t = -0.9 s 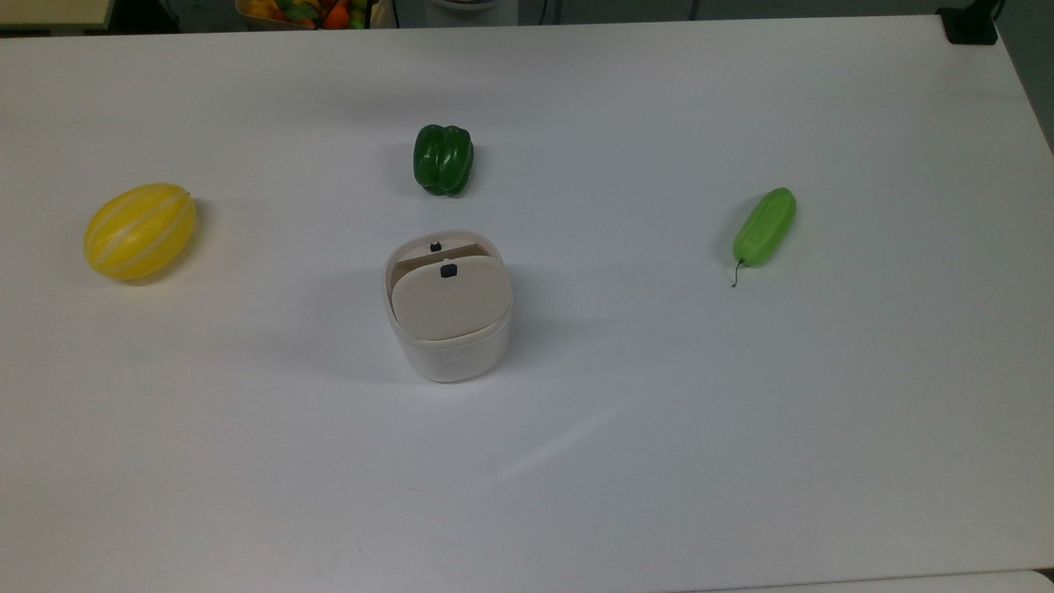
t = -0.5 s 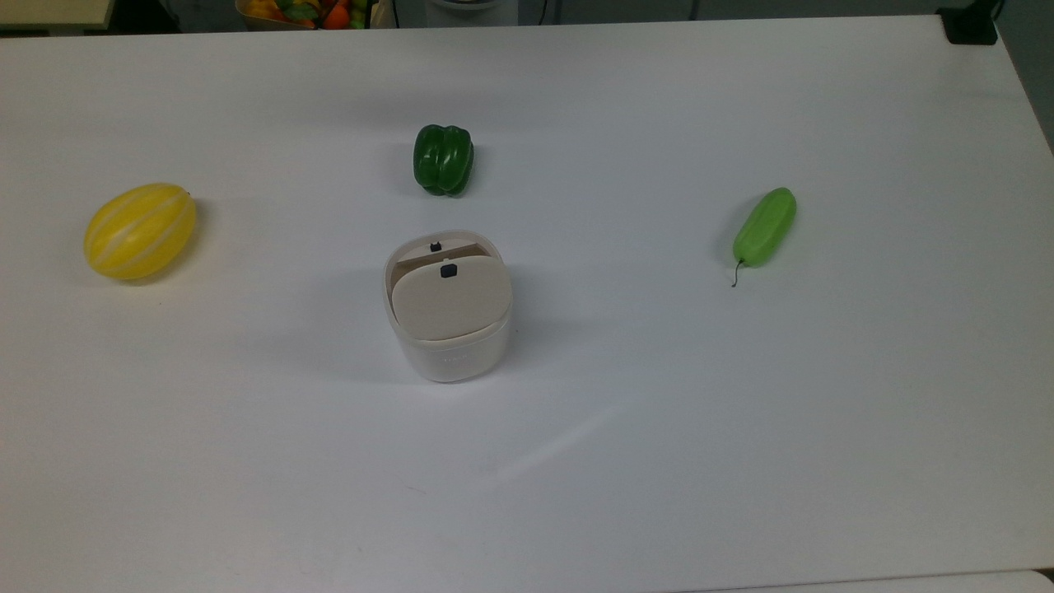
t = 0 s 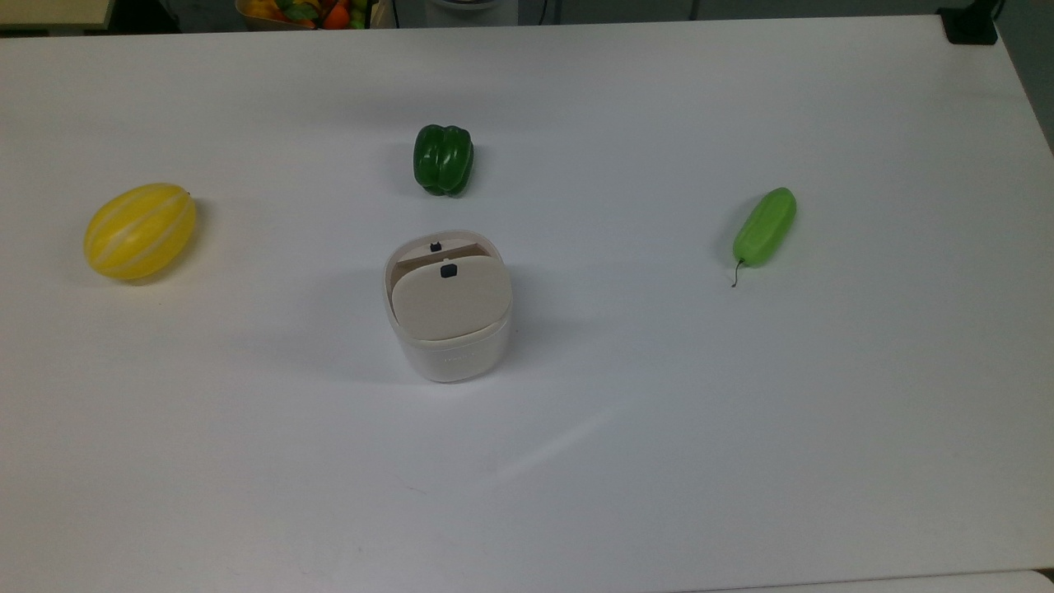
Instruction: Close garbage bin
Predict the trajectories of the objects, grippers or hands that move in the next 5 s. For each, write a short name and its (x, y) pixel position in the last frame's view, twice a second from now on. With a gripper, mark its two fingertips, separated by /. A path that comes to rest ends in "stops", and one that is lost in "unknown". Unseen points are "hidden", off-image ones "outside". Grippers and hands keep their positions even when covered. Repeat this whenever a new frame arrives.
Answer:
gripper: outside outside outside outside (364, 46)/(365, 46) (388, 143)/(389, 143) (386, 224)/(387, 224) (395, 249)/(396, 249) (403, 265)/(404, 265) stops

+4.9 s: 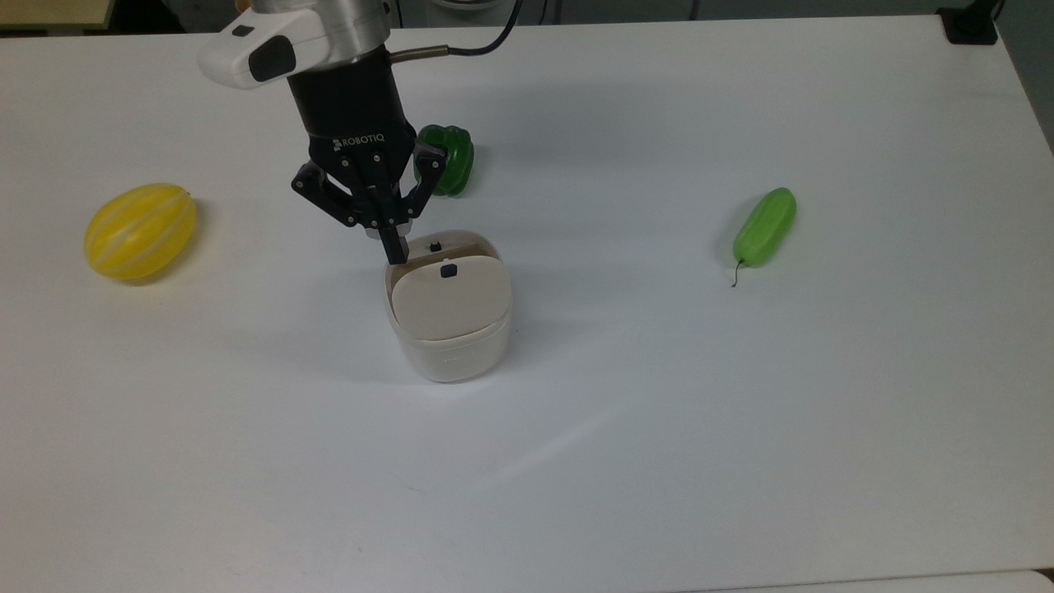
gripper: (399, 261)/(400, 261) (428, 292)/(429, 292) (455, 308)/(456, 308) (457, 276)/(458, 275) (452, 267)/(453, 267) (449, 272)/(449, 272) (447, 273)/(448, 273) (386, 198)/(398, 197) (360, 36)/(381, 35) outside outside

